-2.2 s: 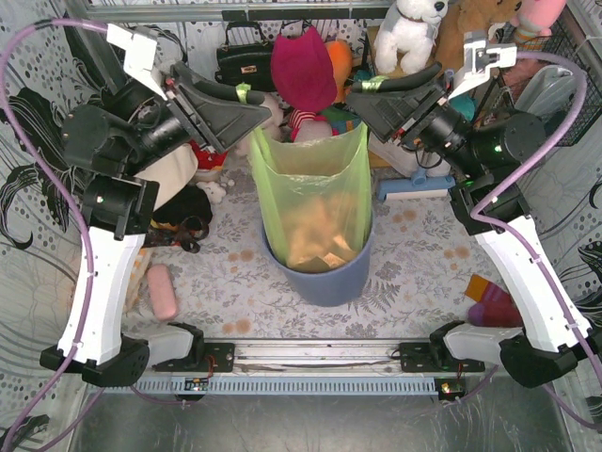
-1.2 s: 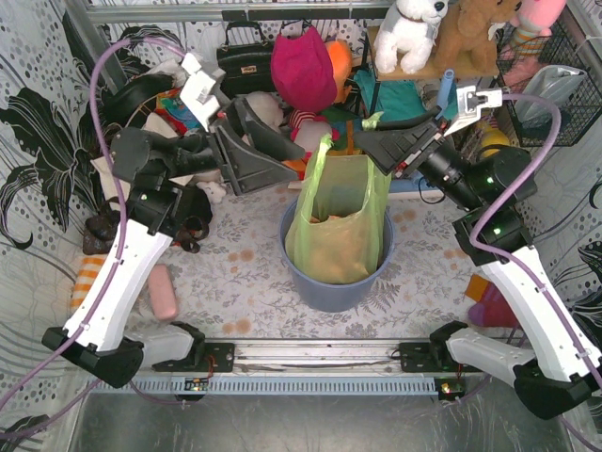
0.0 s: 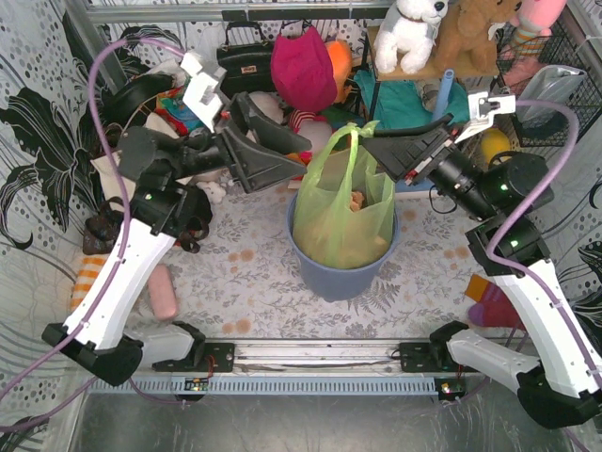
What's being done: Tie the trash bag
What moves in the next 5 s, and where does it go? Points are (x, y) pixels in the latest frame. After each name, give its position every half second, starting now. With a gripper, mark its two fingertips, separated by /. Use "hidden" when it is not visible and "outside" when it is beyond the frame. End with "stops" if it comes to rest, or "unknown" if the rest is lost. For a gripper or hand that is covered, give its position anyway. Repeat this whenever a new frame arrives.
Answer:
robot's left gripper: (309, 142)/(305, 165) (319, 132)/(314, 151) (341, 156)/(337, 175) (365, 146)/(366, 162) (364, 138)/(365, 146) (339, 118)/(339, 119) (330, 132)/(338, 147) (264, 142)/(280, 156) (278, 229)/(295, 227) (284, 238)/(294, 237) (287, 226)/(291, 225)
robot's right gripper: (365, 138)/(372, 132) (362, 124)/(369, 119) (364, 123)/(371, 117) (357, 124)/(367, 118) (362, 118)/(363, 118) (383, 96)/(383, 96) (382, 129)/(382, 129) (417, 128)/(433, 127) (415, 197)/(432, 200) (397, 228)/(408, 230) (394, 233)/(395, 233)

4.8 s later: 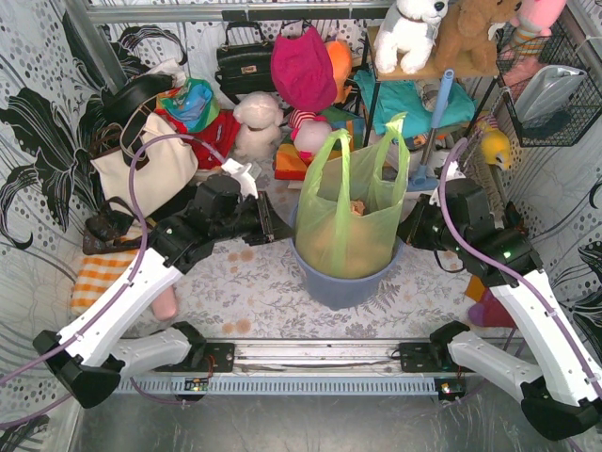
green plastic trash bag: (350, 207) (335, 201) (317, 198) (309, 197) stops
blue trash bin: (345, 249) (330, 241) (312, 237) (304, 237) stops
robot's left gripper: (289, 234)/(294, 233) (279, 213)/(282, 213) (259, 197)/(262, 197) (243, 185)/(254, 185) (237, 139)/(250, 147) (308, 182)/(303, 197) (306, 172)/(310, 193) (315, 158)/(321, 178) (312, 152)/(319, 169) (291, 137)/(304, 146) (299, 144)/(302, 167)
robot's right gripper: (396, 231)/(397, 231) (380, 238)/(381, 239) (350, 241)/(353, 241) (360, 216)/(375, 217) (371, 165)/(389, 163) (367, 139)/(389, 133) (340, 130)/(363, 118) (343, 130)/(360, 121) (349, 133)/(361, 126) (357, 127)/(357, 127) (361, 118)/(361, 118)

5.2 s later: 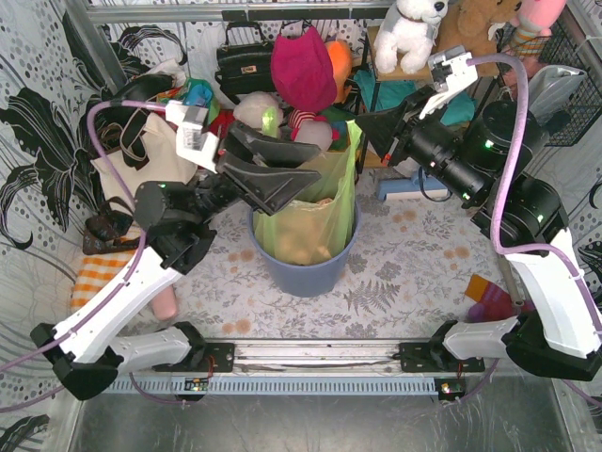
robot's left gripper: (318, 147)/(318, 171) (337, 137)/(350, 168) (347, 126)/(364, 155) (346, 117)/(360, 138) (348, 120)/(360, 136) (354, 128)/(356, 131) (352, 142)/(352, 142) (345, 175)/(345, 175) (340, 182)/(340, 182) stops
robot's right gripper: (359, 117)/(359, 117) (355, 120)/(355, 120) (355, 124)/(355, 124) (354, 126)/(354, 126) (354, 128)/(354, 128) (354, 129)/(354, 129) (350, 129)/(356, 124) (299, 138)/(314, 114) (280, 132)/(291, 114) (284, 126)/(290, 117) (286, 118)/(286, 118)

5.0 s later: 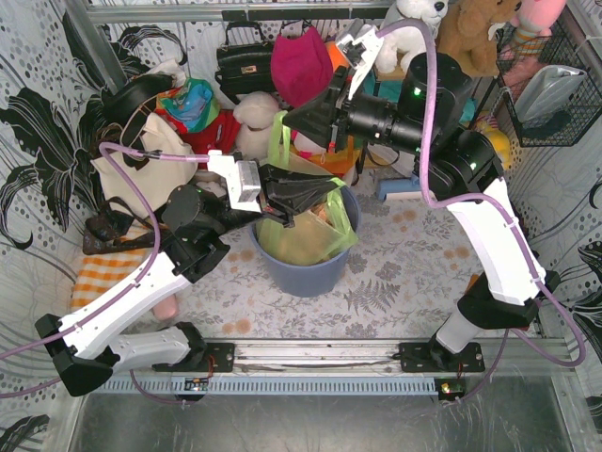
robot's left gripper: (340, 179)/(340, 179) (332, 163)/(332, 163) (316, 158)/(316, 158) (309, 153)/(309, 153) (315, 169)/(315, 169) (324, 190)/(324, 190) stops
robot's right gripper: (286, 118)/(286, 118) (283, 108)/(283, 108) (317, 120)/(317, 120) (330, 139)/(330, 139) (317, 155)/(333, 129) (315, 167)/(323, 133) (298, 151)/(307, 117) (316, 141)/(331, 101) (296, 146)/(306, 109) (279, 132)/(284, 102) (270, 136)/(273, 110)

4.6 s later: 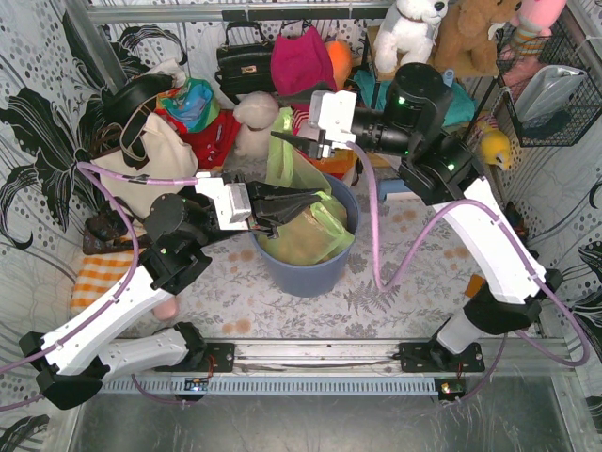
robot's left gripper: (325, 193)/(325, 193) (325, 194)/(325, 194) (325, 194)/(325, 194) (325, 194)/(325, 194) (325, 194)/(325, 194) (314, 166)/(314, 166) (296, 152)/(296, 152) (295, 151)/(295, 151) (295, 151)/(295, 151) (305, 162)/(305, 162) (307, 164)/(309, 167)
robot's right gripper: (273, 130)/(277, 103) (271, 139)/(274, 110) (286, 139)/(291, 110) (287, 135)/(290, 119) (274, 124)/(274, 124) (270, 108)/(270, 108) (318, 131)/(318, 131) (305, 182)/(305, 182) (292, 202)/(292, 202) (294, 203)/(294, 203) (309, 191)/(309, 191)

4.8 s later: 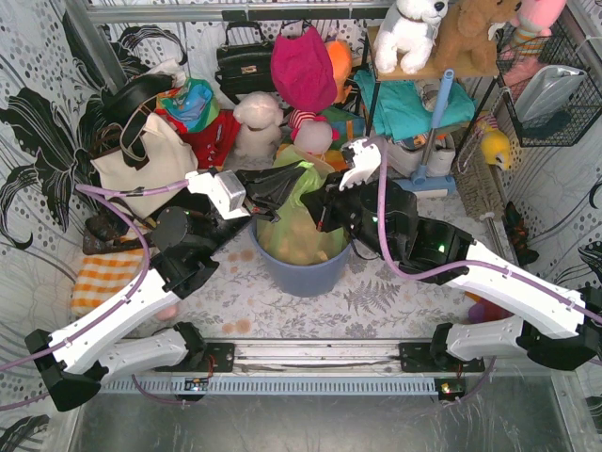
robot's left gripper: (307, 164)/(307, 164) (291, 159)/(303, 171) (289, 174)/(303, 188) (297, 182)/(309, 193) (285, 187)/(298, 200) (298, 196)/(298, 196) (301, 206)/(301, 206) (300, 215)/(301, 215) (297, 205)/(303, 212) (264, 161)/(286, 176) (285, 157)/(297, 166)
robot's right gripper: (303, 196)/(303, 196) (310, 183)/(310, 183) (310, 182)/(310, 182) (308, 186)/(308, 186) (310, 188)/(310, 188) (305, 194)/(305, 194) (294, 193)/(294, 193) (297, 183)/(297, 183) (315, 172)/(315, 172) stops

